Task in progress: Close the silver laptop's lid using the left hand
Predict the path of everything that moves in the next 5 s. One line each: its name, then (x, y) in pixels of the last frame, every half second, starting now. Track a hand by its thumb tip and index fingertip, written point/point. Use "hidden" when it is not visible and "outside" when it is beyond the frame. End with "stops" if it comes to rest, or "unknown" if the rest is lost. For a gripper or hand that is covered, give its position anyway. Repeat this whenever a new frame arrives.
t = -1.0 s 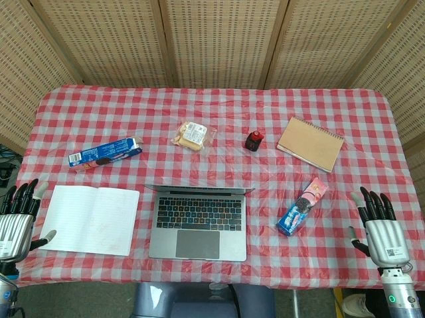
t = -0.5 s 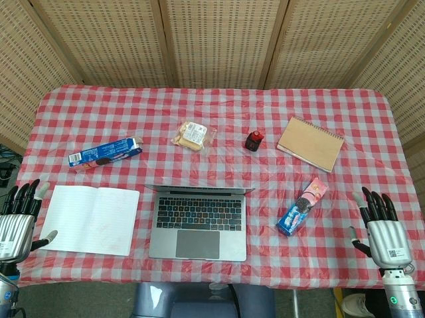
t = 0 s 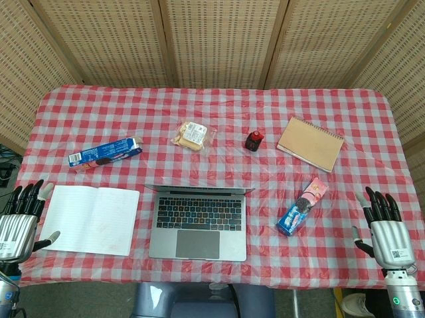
left robot hand: (58, 232)/(52, 184) (82, 233)/(82, 184) (90, 203)/(114, 169) (126, 186)/(155, 159) (150, 185)/(177, 166) (165, 187)/(188, 176) (179, 197)/(194, 197) (181, 205)/(192, 210) (180, 219)/(190, 225) (177, 235)/(186, 241) (176, 243)/(184, 250)

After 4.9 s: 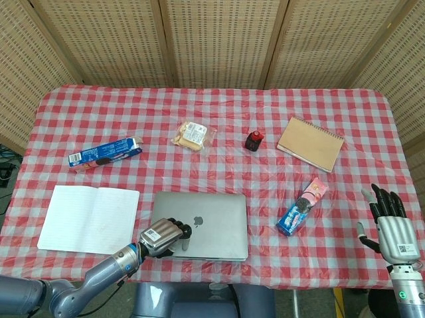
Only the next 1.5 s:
left robot hand: (176, 243)/(184, 250) (175, 245)/(183, 251) (175, 238)/(191, 228) (119, 231)/(128, 192)

